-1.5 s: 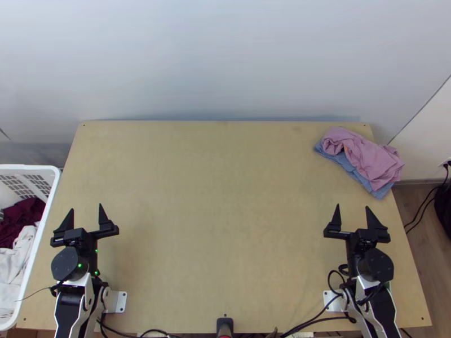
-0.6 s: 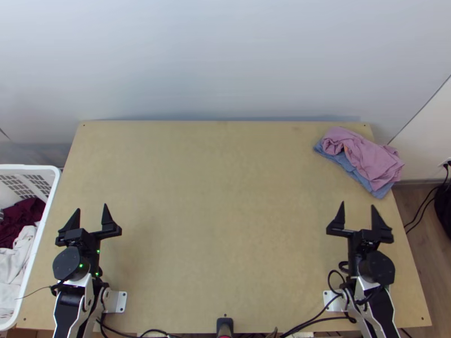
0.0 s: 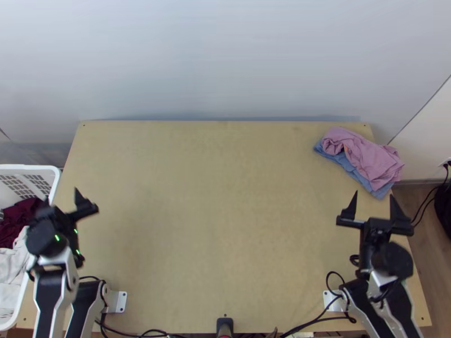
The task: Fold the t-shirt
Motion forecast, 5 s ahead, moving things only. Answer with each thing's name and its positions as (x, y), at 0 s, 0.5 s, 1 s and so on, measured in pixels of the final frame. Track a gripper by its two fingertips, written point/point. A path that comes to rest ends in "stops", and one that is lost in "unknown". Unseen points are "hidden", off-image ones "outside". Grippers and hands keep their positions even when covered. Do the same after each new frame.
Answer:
white t-shirt: (11, 265) (11, 265) (11, 265) (11, 265) (11, 264) (11, 264) (11, 251) (14, 223) (35, 163) (89, 162) (146, 185)
robot's left gripper: (49, 197)/(79, 187) outside/(8, 169) outside outside outside/(4, 251) (1, 252)/(1, 252) outside outside outside (106, 91)/(106, 91) (241, 147)/(241, 147)
robot's right gripper: (356, 189)/(392, 193) (351, 169)/(388, 172) (350, 168)/(387, 171) (345, 172)/(382, 171) (340, 175)/(376, 173) (339, 174)/(375, 172) (341, 166)/(378, 164) (354, 161)/(394, 161) (373, 161)/(417, 163) (385, 160)/(430, 164) (398, 160)/(444, 168)

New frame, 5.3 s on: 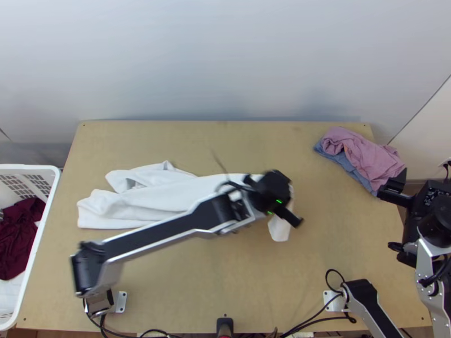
white t-shirt: (183, 199) (192, 204) (201, 209) (210, 214) (210, 214) (210, 214) (210, 214) (212, 204) (213, 199) stops
robot's left gripper: (290, 188)/(290, 188) (321, 217)/(326, 222) (268, 186)/(293, 203) (174, 176)/(198, 183) (151, 193)/(173, 194) (152, 189)/(170, 189) (160, 193)/(168, 193) (163, 157)/(163, 157) (149, 144)/(169, 141) (153, 163)/(177, 159) (143, 186)/(167, 181)
robot's right gripper: (403, 165)/(447, 177) (405, 165)/(447, 178) (396, 168)/(437, 180) (386, 169)/(426, 179) (379, 172)/(419, 179) (378, 181)/(418, 188) (375, 179)/(415, 185) (335, 175)/(371, 172) (284, 184)/(314, 175) (240, 213)/(263, 202) (206, 241)/(227, 229)

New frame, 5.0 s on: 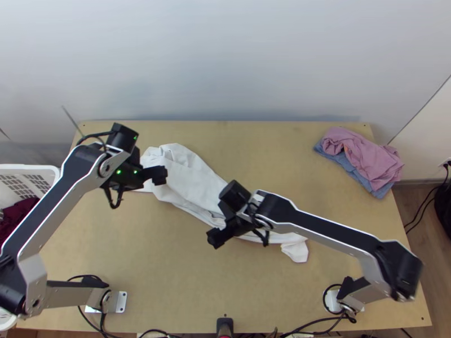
white t-shirt: (213, 199) (213, 199) (213, 198) (217, 195) (233, 183) (249, 170) (261, 170) (272, 171) (284, 172) stops
robot's left gripper: (143, 186)/(167, 181) (134, 196)/(158, 191) (130, 201)/(154, 195) (127, 201)/(151, 195) (126, 198)/(150, 191) (131, 193)/(154, 186) (139, 195)/(162, 190) (158, 170)/(180, 166) (194, 141)/(215, 139) (211, 140)/(228, 140) (212, 127)/(212, 127)
robot's right gripper: (206, 241)/(227, 229) (198, 228)/(218, 215) (202, 219)/(209, 214) (207, 202)/(207, 202) (217, 157)/(218, 157) (276, 109)/(276, 109) (339, 107)/(339, 107) (357, 127)/(357, 127) (342, 136)/(343, 136) (335, 140)/(335, 140) (337, 139)/(337, 139)

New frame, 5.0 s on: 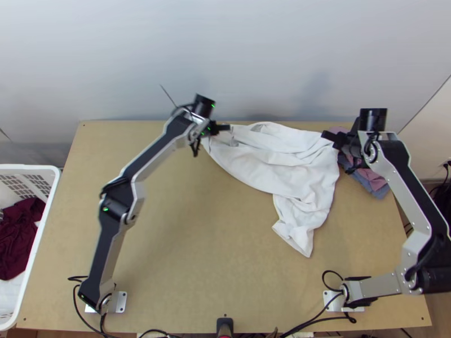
white t-shirt: (283, 171) (273, 156) (243, 128) (239, 148) (236, 180) (236, 206) (237, 199) stops
robot's left gripper: (212, 127)/(212, 127) (163, 92)/(163, 92) (84, 68)/(84, 68) outside outside (115, 139)/(115, 139) (131, 131)/(131, 131) (137, 131)/(154, 125) (141, 162)/(163, 155) (137, 218)/(162, 218) (140, 239)/(162, 241)
robot's right gripper: (337, 139)/(337, 139) (362, 109)/(362, 109) (400, 79)/(400, 79) outside outside (352, 140)/(352, 140) (331, 135)/(331, 135) (315, 132)/(332, 138) (321, 126)/(344, 138) (328, 160)/(354, 171) (317, 187)/(344, 193)

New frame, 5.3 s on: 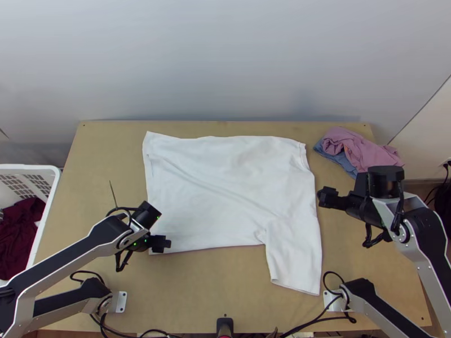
white t-shirt: (236, 198) (236, 198) (237, 196) (237, 195) (239, 185) (223, 154) (218, 133) (216, 134) (228, 158) (243, 189) (243, 195)
robot's left gripper: (142, 244)/(161, 246) (155, 243)/(155, 243) (150, 224)/(150, 224) (145, 218)/(145, 218) (135, 198)/(135, 198) (96, 142)/(96, 142) (5, 74)/(5, 74) outside outside outside (67, 139)/(67, 139)
robot's right gripper: (316, 191)/(343, 197) (312, 205)/(339, 210) (307, 220)/(331, 223) (309, 222)/(315, 223) (316, 204)/(316, 204) (346, 149)/(346, 149) (413, 98)/(413, 98) outside outside outside (437, 124)/(437, 124)

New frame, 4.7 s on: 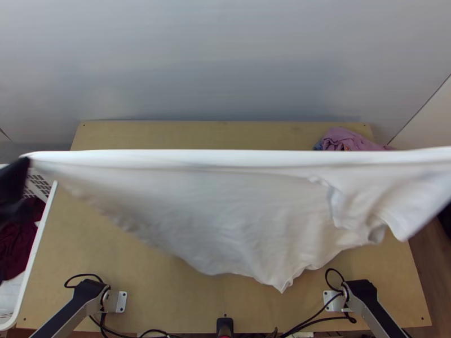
white t-shirt: (250, 204) (238, 187) (233, 179) (234, 178) (235, 177) (235, 179) (235, 180) (235, 180) (235, 180) (235, 180) (235, 185)
robot's left gripper: (26, 150)/(26, 150) (88, 123)/(88, 123) (117, 102)/(117, 102) (131, 102)/(131, 102) (144, 110)/(144, 110) (148, 114)/(148, 114) (153, 115)/(153, 115) (154, 114)/(154, 114) (151, 113)/(151, 113) (151, 121)/(151, 121) (151, 128)/(151, 128)
robot's right gripper: outside (390, 115)/(390, 115) (340, 103)/(340, 103) (321, 105)/(321, 105) (315, 113)/(316, 113) (301, 121)/(314, 126) (293, 141)/(309, 148) (298, 149)/(304, 152) (302, 135)/(302, 135) (307, 132)/(307, 132) (313, 144)/(314, 144)

